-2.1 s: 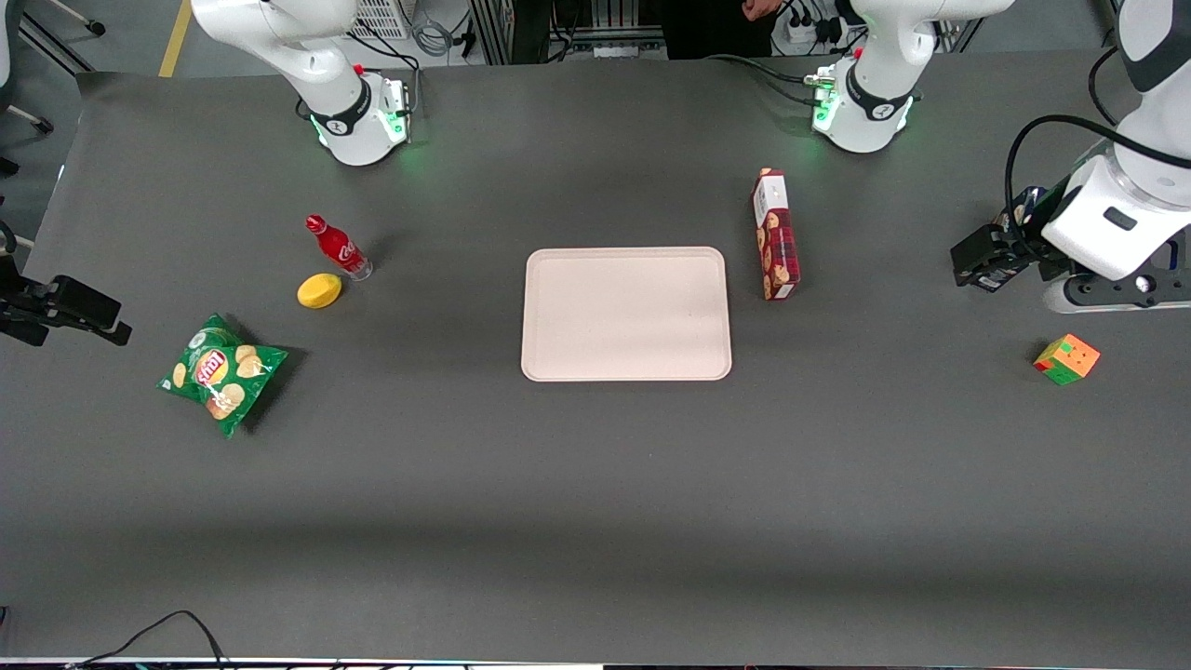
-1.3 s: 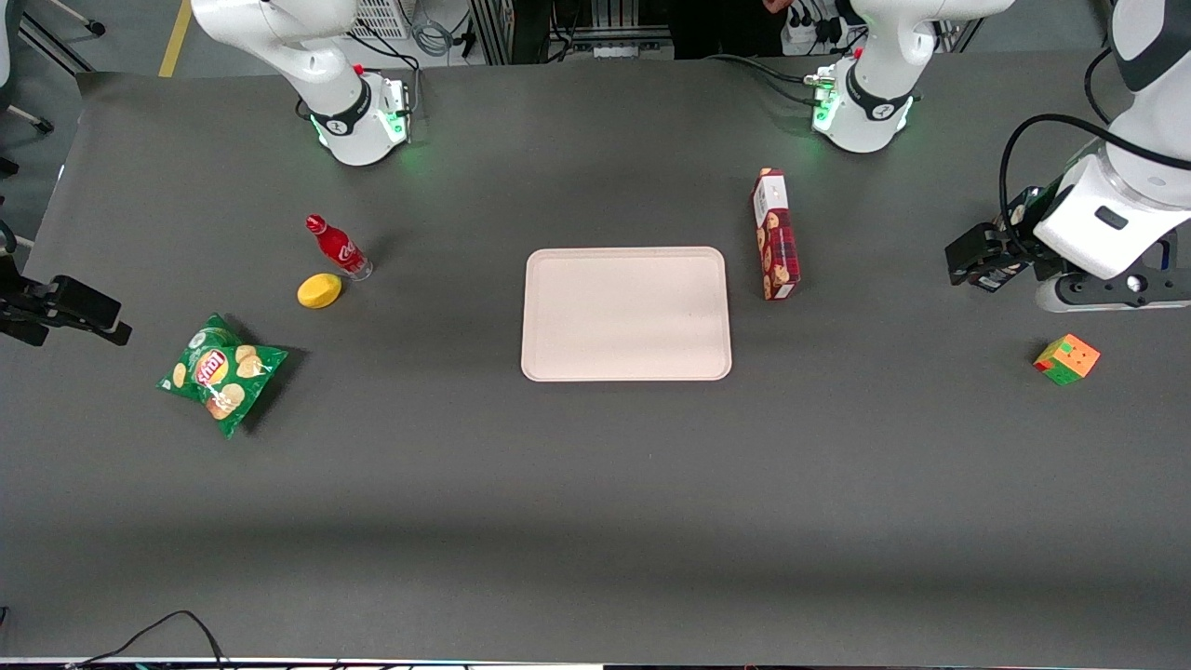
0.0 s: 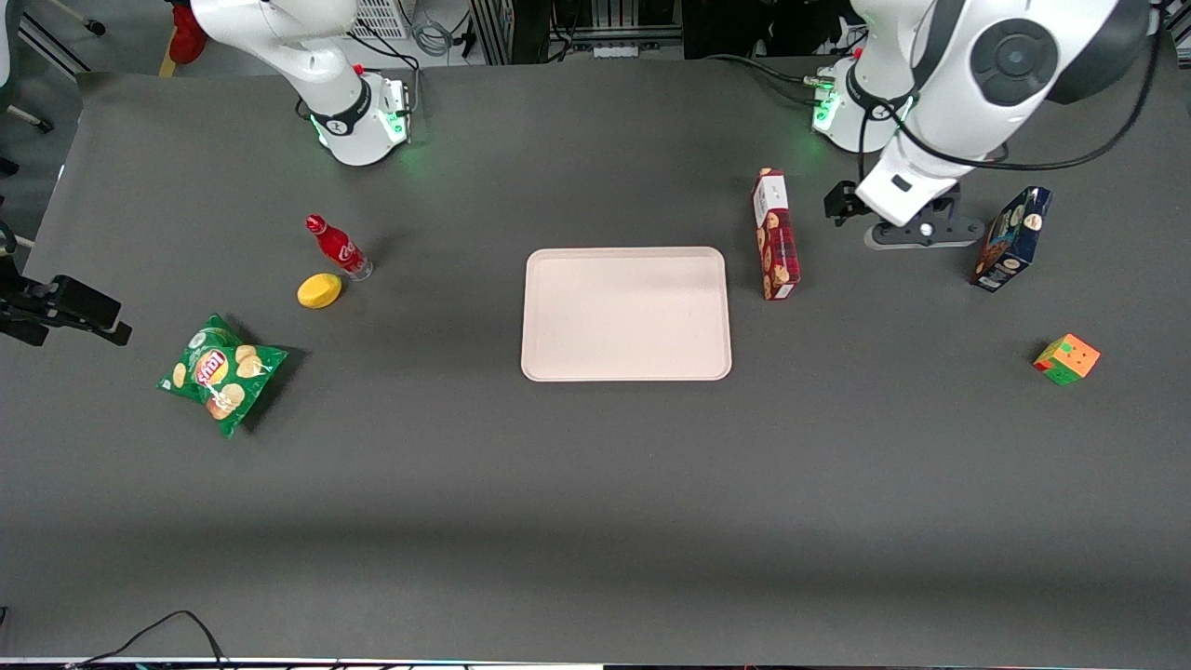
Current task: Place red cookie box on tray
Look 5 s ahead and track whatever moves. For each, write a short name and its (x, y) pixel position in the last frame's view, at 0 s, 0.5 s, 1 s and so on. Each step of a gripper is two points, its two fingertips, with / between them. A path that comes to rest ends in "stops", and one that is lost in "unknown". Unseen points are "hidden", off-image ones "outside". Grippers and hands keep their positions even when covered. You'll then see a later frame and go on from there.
gripper: (840, 219)/(902, 216) (821, 203)/(879, 200) (793, 198)/(846, 195) (759, 208)/(809, 209) (754, 226)/(802, 227) (741, 229)/(788, 232) (750, 234)/(797, 238) (753, 230)/(800, 234) (749, 231)/(795, 235) (747, 232)/(787, 235) (757, 235)/(771, 236)

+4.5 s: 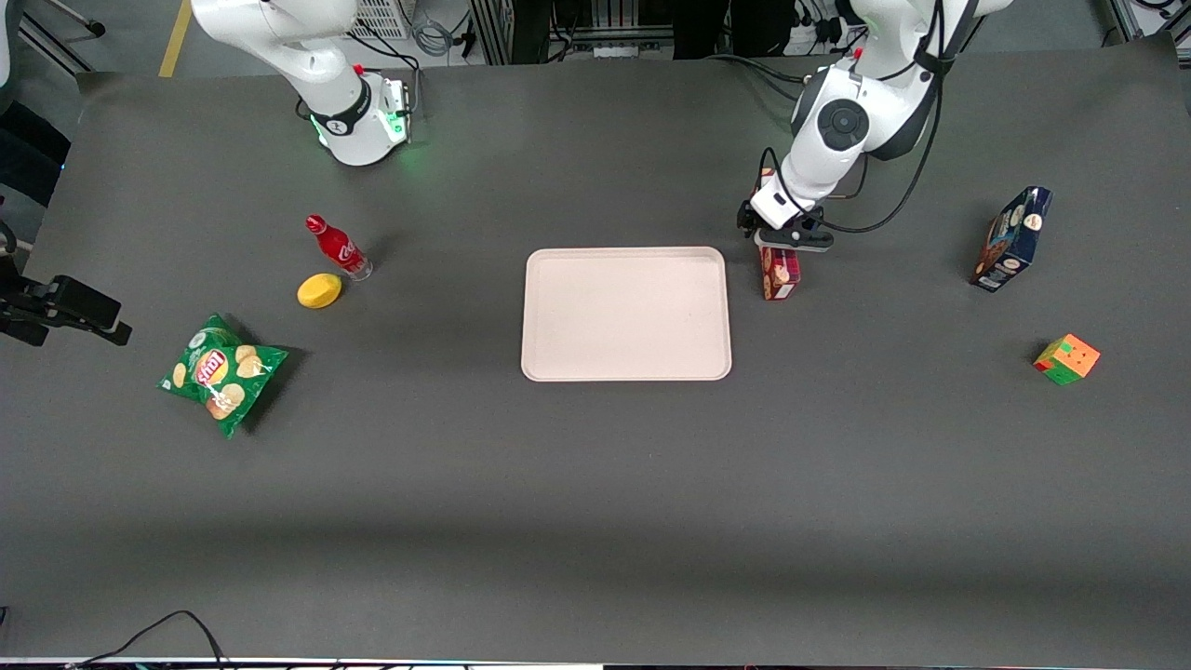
red cookie box: (776, 233) (794, 232) (812, 231) (838, 213) (795, 214) (741, 241) (703, 276) (700, 293) (700, 304) stops
gripper: (748, 232)/(786, 235) (757, 235)/(771, 237) (791, 240)/(804, 241) (829, 212)/(845, 213) (794, 216)/(811, 216) (698, 237)/(713, 238) (690, 278)/(703, 278) (687, 297)/(699, 296) (686, 306)/(706, 306) (688, 311)/(739, 309) (723, 273)/(786, 271)

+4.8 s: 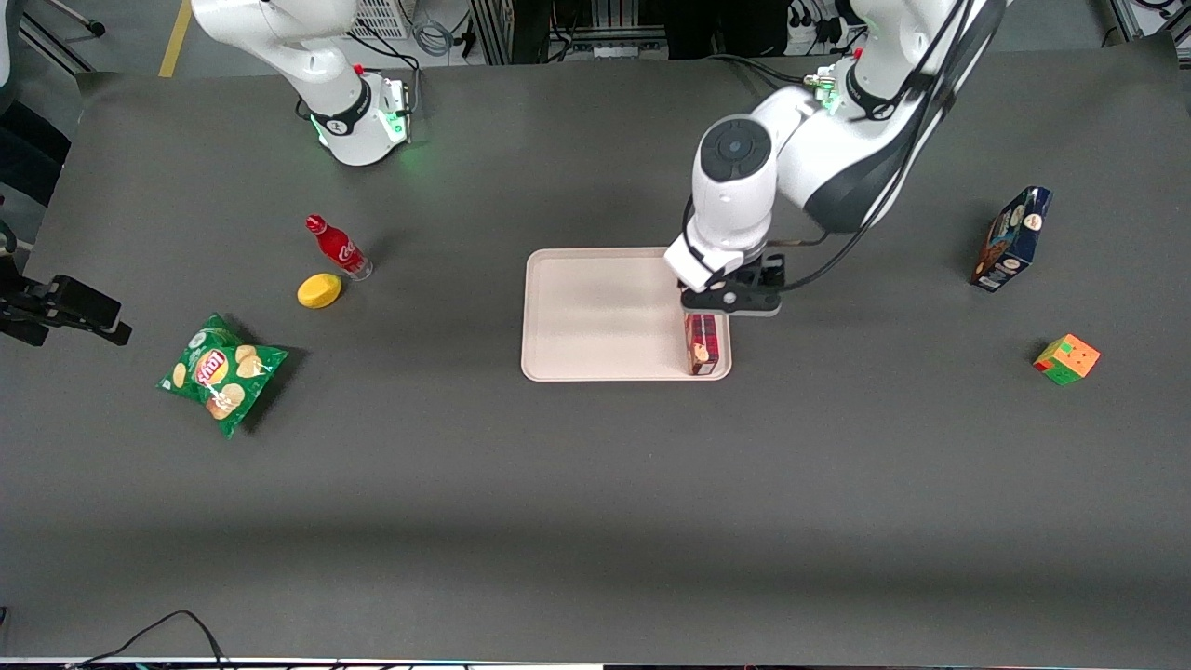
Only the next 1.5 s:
gripper: (701, 292)/(758, 293) (782, 230)/(857, 229) (952, 213)/(1039, 212) (945, 243)/(1022, 243)

